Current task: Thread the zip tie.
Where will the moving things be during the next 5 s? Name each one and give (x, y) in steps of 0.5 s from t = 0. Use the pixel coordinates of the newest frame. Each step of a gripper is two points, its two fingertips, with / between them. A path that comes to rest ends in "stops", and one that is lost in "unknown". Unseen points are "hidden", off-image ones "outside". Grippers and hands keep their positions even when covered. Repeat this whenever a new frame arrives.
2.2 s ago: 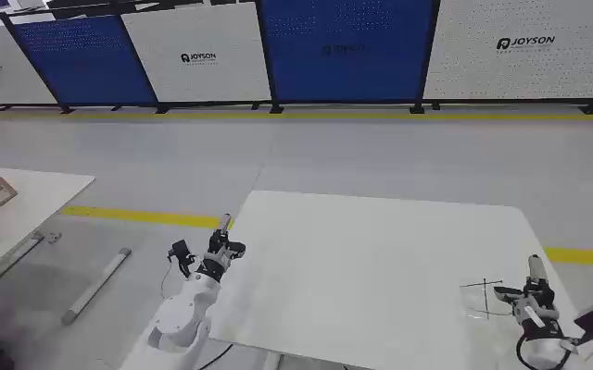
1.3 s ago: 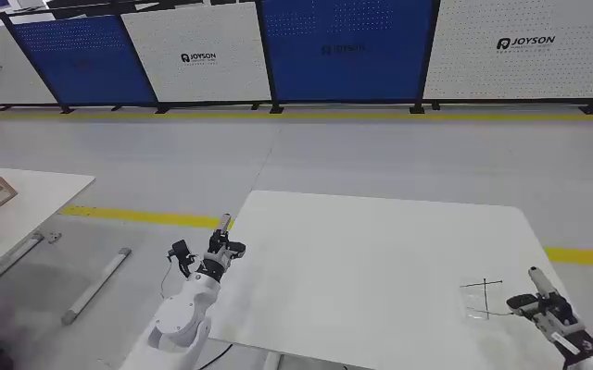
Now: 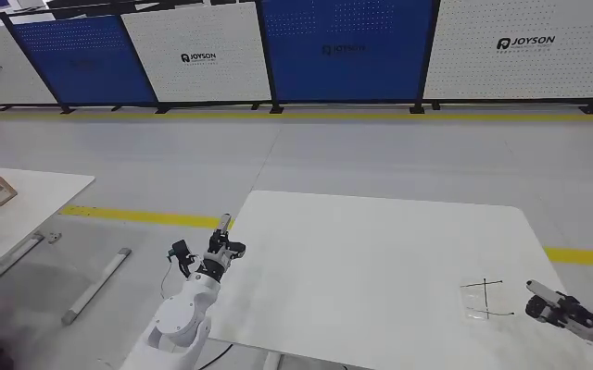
robot's right gripper: (529, 283)/(528, 302) (529, 283)/(528, 302) (522, 287)/(531, 305) (522, 279)/(536, 303) (504, 276)/(524, 306) (507, 285)/(538, 317) (494, 297)/(533, 325) (494, 297)/(533, 325) (488, 295)/(524, 321) (486, 298)/(524, 325) (494, 301)/(528, 329)

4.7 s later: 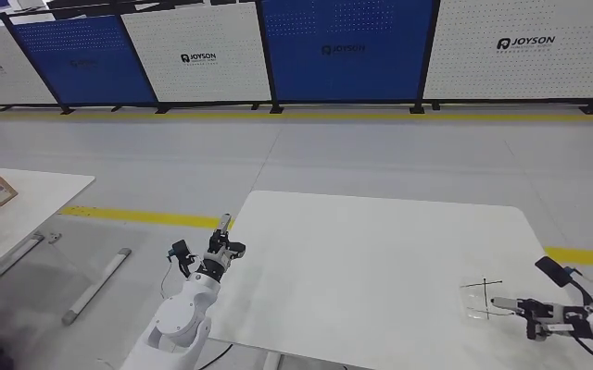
black zip tie: (490, 313) (490, 313) (490, 313) (490, 313) (490, 313) (490, 313) (490, 313) (496, 313) (496, 305) (494, 296) (475, 292)
robot's right gripper: (492, 300)/(527, 328) (497, 300)/(531, 329) (503, 308)/(527, 329) (506, 310)/(525, 326) (506, 308)/(523, 322) (505, 306)/(519, 318) (506, 307)/(516, 315) (512, 311)/(512, 311) (520, 300)/(520, 300) (517, 301)/(517, 301) (512, 292)/(512, 292)

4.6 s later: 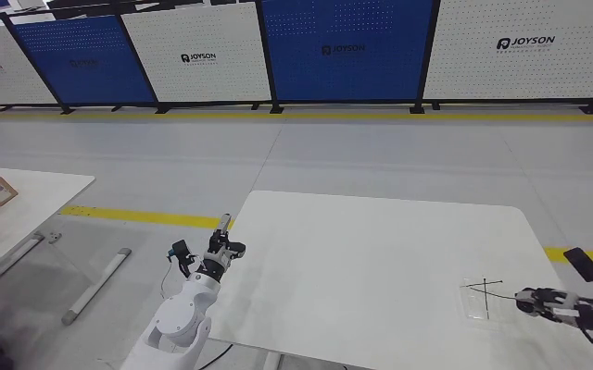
black zip tie: (494, 294) (471, 291) (448, 288) (435, 292) (432, 291) (418, 285) (404, 279) (395, 279) (385, 277) (380, 276) (370, 275)
robot's left gripper: (238, 244)/(227, 213) (238, 244)/(227, 213) (238, 244)/(227, 213) (238, 244)/(227, 213) (238, 244)/(227, 213) (238, 244)/(227, 213) (238, 244)/(227, 213) (238, 244)/(227, 213) (263, 263)/(259, 227) (275, 283)/(271, 241) (307, 292)/(298, 243)
robot's right gripper: (515, 296)/(516, 296) (512, 292)/(512, 292) (480, 288)/(480, 288) (456, 291)/(456, 291) (455, 291)/(455, 291) (441, 286)/(441, 286) (427, 274)/(427, 274) (416, 276)/(416, 275) (400, 272)/(400, 272) (398, 270)/(398, 269) (382, 272)/(382, 272)

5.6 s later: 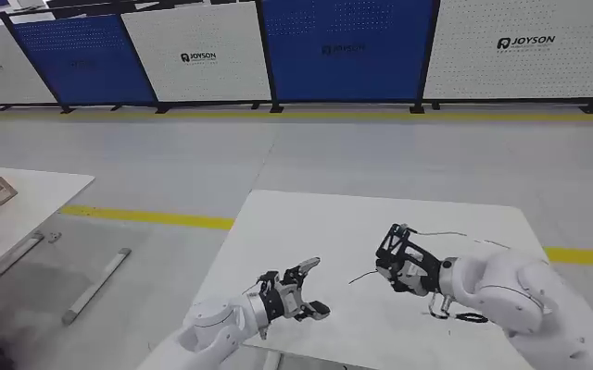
black zip tie: (365, 275) (359, 275) (358, 272) (358, 272) (358, 272) (358, 272) (358, 273) (358, 272) (358, 272) (357, 270) (353, 266)
robot's left gripper: (327, 309)/(317, 255) (336, 301)/(321, 245) (350, 294)/(335, 238) (353, 292)/(338, 237) (357, 295)/(341, 240) (360, 273)/(358, 264) (360, 271)/(360, 271) (362, 284)/(356, 261) (359, 272)/(359, 271) (360, 273)/(359, 272) (350, 254)/(350, 253)
robot's right gripper: (376, 269)/(376, 269) (369, 269)/(370, 269) (366, 266)/(366, 266) (366, 266)/(366, 266) (366, 266)/(366, 266) (366, 266)/(366, 266) (366, 266)/(366, 266) (366, 266)/(366, 266) (366, 266)/(366, 266) (365, 268)/(365, 267) (364, 283)/(392, 242)

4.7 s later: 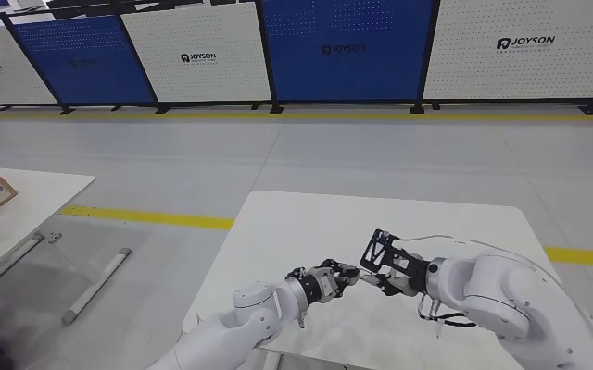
black zip tie: (357, 269) (351, 264) (345, 258) (344, 258) (343, 258) (344, 259) (347, 262) (351, 263) (353, 266) (352, 273) (350, 275)
robot's left gripper: (356, 267)/(356, 266) (346, 257)/(346, 256) (343, 254)/(343, 254) (340, 254)/(340, 253) (340, 253)/(340, 253) (343, 255)/(343, 254) (346, 258)/(346, 258) (349, 260)/(349, 260) (349, 279)/(345, 253) (351, 283)/(342, 251) (356, 284)/(345, 252)
robot's right gripper: (362, 277)/(373, 255) (369, 283)/(392, 252) (368, 284)/(385, 260) (373, 274)/(379, 273) (370, 274)/(374, 280) (367, 276)/(371, 281) (363, 276)/(365, 279) (364, 277)/(364, 277) (363, 280)/(363, 280) (365, 284)/(365, 284) (365, 288)/(365, 288)

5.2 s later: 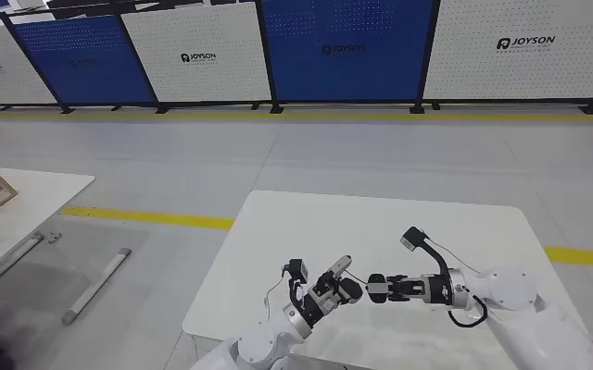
black zip tie: (350, 275) (350, 275) (351, 275) (351, 275) (349, 274) (339, 266) (331, 262) (328, 258) (331, 248) (331, 248) (330, 256)
robot's left gripper: (357, 285)/(347, 255) (354, 271)/(351, 263) (352, 270)/(351, 270) (353, 276)/(351, 269) (353, 274)/(353, 273) (336, 259)/(336, 259) (337, 262)/(337, 261) (332, 262)/(332, 262) (336, 250)/(336, 249) (332, 241)/(332, 241) (334, 260)/(335, 259)
robot's right gripper: (365, 288)/(365, 288) (365, 288)/(365, 288) (365, 288)/(365, 288) (365, 288)/(365, 288) (363, 288)/(363, 288) (409, 269)/(398, 274) (422, 269)/(406, 275) stops

